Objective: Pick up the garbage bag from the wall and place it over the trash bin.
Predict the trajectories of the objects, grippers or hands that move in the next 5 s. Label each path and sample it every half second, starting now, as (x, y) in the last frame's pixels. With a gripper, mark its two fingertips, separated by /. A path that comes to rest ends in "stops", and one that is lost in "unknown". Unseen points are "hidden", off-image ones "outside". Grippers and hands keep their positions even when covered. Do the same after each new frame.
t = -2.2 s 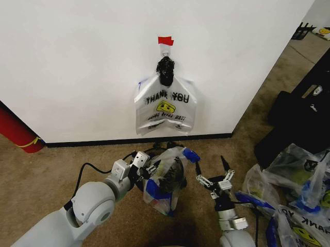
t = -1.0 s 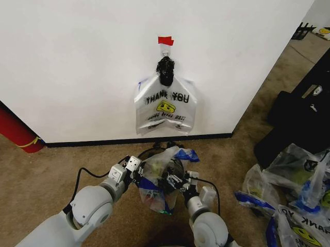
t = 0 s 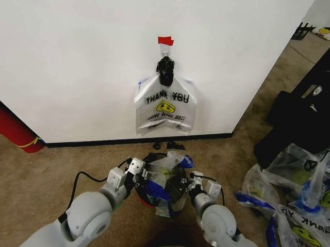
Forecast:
clear plastic bag with blue handles: (167, 182) (168, 176) (169, 169) (170, 164) (168, 166) (168, 168) (168, 169) (166, 171) (168, 168) (173, 159) (175, 156)
red trash bin with black rim: (160, 180) (167, 174) (173, 167) (178, 162) (178, 163) (175, 165) (174, 167) (176, 170) (178, 167) (182, 160) (184, 159)
robot's left gripper: (150, 163)/(150, 163) (147, 158)/(147, 158) (140, 157)/(141, 157) (148, 142)/(157, 155) (153, 143)/(163, 164) (165, 149)/(170, 159) (166, 154)/(166, 154) (139, 139)/(140, 140) (138, 145)/(140, 146) (138, 135)/(150, 145) (160, 167)/(164, 192)
robot's right gripper: (180, 176)/(180, 176) (197, 159)/(197, 158) (205, 153)/(204, 153) (201, 147)/(201, 147) (197, 145)/(197, 145) (195, 147)/(194, 147) (194, 147)/(194, 147) (193, 150)/(193, 150) (199, 147)/(199, 147) (204, 151)/(204, 151) (205, 149)/(205, 149)

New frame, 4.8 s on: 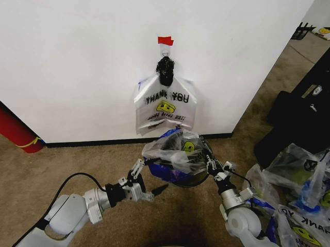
clear plastic bag with blue handles: (176, 156) (173, 157) (173, 155) (178, 155) (177, 158) (173, 157) (170, 153) (175, 151) (176, 151) (173, 151) (170, 149)
red trash bin with black rim: (185, 158) (182, 160) (182, 159) (183, 155) (178, 152) (172, 151) (172, 151) (176, 149) (176, 148) (173, 147) (169, 147)
robot's left gripper: (158, 159)/(166, 184) (158, 165)/(161, 187) (158, 169)/(160, 180) (163, 177)/(163, 177) (174, 207)/(174, 207) (177, 205)/(177, 205) (160, 187)/(160, 187) (160, 187)/(160, 192) (151, 151)/(163, 168) (165, 151)/(174, 154) (168, 149)/(168, 150)
robot's right gripper: (207, 150)/(206, 150) (204, 149)/(204, 149) (204, 147)/(204, 147) (206, 147)/(206, 147) (202, 146)/(202, 146) (197, 148)/(197, 148) (198, 147)/(197, 147) (202, 144)/(202, 144) (202, 144)/(201, 144) (196, 141)/(195, 141) (194, 140)/(193, 140)

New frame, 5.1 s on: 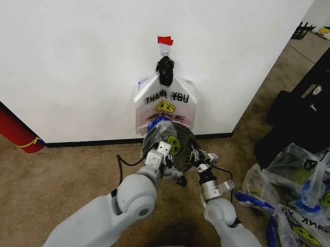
clear plastic bag with blue handles: (170, 148) (166, 151) (161, 163) (159, 168) (163, 161) (161, 164) (159, 165) (158, 166) (157, 167) (156, 168) (153, 172)
red trash bin with black rim: (169, 147) (166, 150) (160, 156) (158, 159) (162, 152) (160, 155) (158, 157) (157, 158) (156, 159) (156, 160) (152, 165)
robot's left gripper: (169, 149)/(169, 149) (160, 145)/(160, 145) (158, 144)/(158, 144) (157, 144)/(157, 144) (158, 150)/(158, 150) (158, 157)/(158, 157) (158, 157)/(159, 157) (166, 158)/(166, 158) (163, 153)/(163, 153) (163, 154)/(163, 154) (154, 144)/(154, 144)
robot's right gripper: (192, 139)/(192, 139) (188, 141)/(188, 141) (183, 146)/(182, 146) (182, 149)/(182, 149) (186, 144)/(186, 144) (181, 145)/(181, 146) (181, 145)/(181, 146) (179, 149)/(179, 149) (178, 150)/(177, 151) (181, 150)/(180, 150) (177, 153)/(177, 153)

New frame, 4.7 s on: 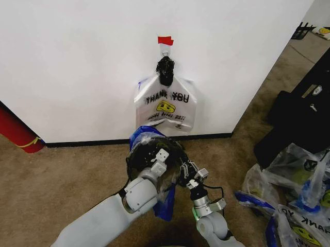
clear plastic bag with blue handles: (156, 168) (151, 174) (156, 168) (165, 150) (168, 144) (167, 142) (167, 140) (168, 141) (170, 143) (170, 155) (165, 164)
red trash bin with black rim: (155, 161) (150, 168) (155, 162) (163, 143) (166, 139) (166, 139) (165, 138) (166, 138) (168, 138) (168, 152) (164, 162)
robot's left gripper: (161, 150)/(161, 150) (153, 142)/(153, 142) (158, 148)/(158, 148) (156, 152)/(156, 152) (151, 167)/(163, 174) (150, 171)/(171, 184) (140, 167)/(158, 177) (134, 166)/(152, 175) (126, 158)/(144, 169) (105, 133)/(123, 143) (131, 121)/(147, 135)
robot's right gripper: (180, 150)/(180, 150) (175, 155)/(174, 155) (179, 152)/(179, 152) (188, 142)/(188, 142) (192, 141)/(191, 140) (194, 141)/(194, 141) (191, 140)/(191, 140) (191, 140)/(191, 139) (191, 138)/(191, 138) (191, 145)/(191, 145) (188, 151)/(188, 151)

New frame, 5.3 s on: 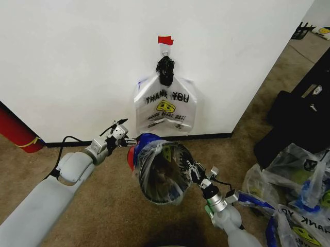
clear plastic bag with blue handles: (162, 169) (163, 168) (161, 169) (157, 173) (159, 172) (158, 177) (158, 178) (162, 169) (166, 161) (167, 156) (164, 167)
red trash bin with black rim: (161, 168) (162, 168) (160, 169) (156, 172) (158, 172) (157, 176) (157, 177) (160, 168) (163, 158) (164, 154) (162, 164)
robot's left gripper: (127, 119)/(142, 133) (122, 109)/(138, 122) (139, 118)/(152, 134) (126, 122)/(139, 136) (134, 113)/(150, 128) (129, 125)/(143, 139) (129, 122)/(144, 136) (117, 115)/(140, 123) (116, 127)/(141, 133) (119, 136)/(143, 142) (120, 137)/(144, 143)
robot's right gripper: (185, 154)/(185, 154) (185, 154)/(185, 154) (184, 154)/(184, 154) (181, 156)/(181, 156) (183, 156)/(183, 156) (182, 158)/(182, 158) (183, 159)/(183, 160) (188, 152)/(188, 152) (192, 151)/(192, 151) (187, 149)/(187, 149) (183, 155)/(182, 155)

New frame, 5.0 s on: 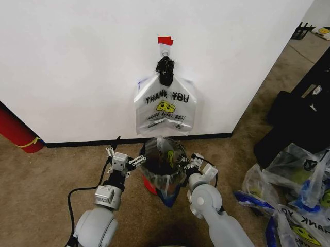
robot's left gripper: (120, 137)/(144, 143) (120, 138)/(144, 144) (121, 142)/(145, 148) (121, 144)/(145, 151) (122, 148)/(146, 154) (123, 150)/(146, 157) (123, 151)/(146, 157) (124, 151)/(147, 158) (124, 152)/(147, 159) (125, 154)/(148, 161) (126, 155)/(149, 162)
robot's right gripper: (183, 155)/(182, 155) (184, 162)/(182, 161) (189, 160)/(180, 156) (197, 164)/(182, 159) (187, 160)/(177, 156) (189, 154)/(182, 152) (194, 151)/(189, 149) (198, 152)/(195, 151) (202, 149)/(198, 148) (216, 140)/(203, 147) (217, 159)/(215, 179)

